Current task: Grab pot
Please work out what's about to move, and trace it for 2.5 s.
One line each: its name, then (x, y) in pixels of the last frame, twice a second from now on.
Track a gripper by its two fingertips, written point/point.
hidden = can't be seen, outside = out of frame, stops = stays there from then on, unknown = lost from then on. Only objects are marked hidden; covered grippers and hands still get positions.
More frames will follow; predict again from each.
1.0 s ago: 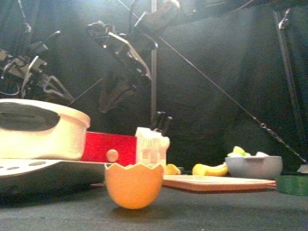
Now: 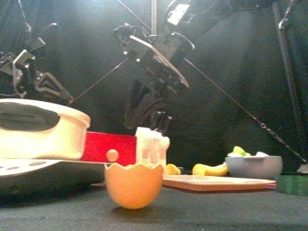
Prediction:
cream pot with black handle: (38, 129) (38, 129) (38, 129) (39, 129) (41, 129) (49, 130)
right gripper: (127, 126)/(131, 128) (114, 120)/(122, 126) (100, 114)/(113, 123) (88, 112)/(104, 125) (82, 123)/(98, 136) (86, 131)/(93, 138)

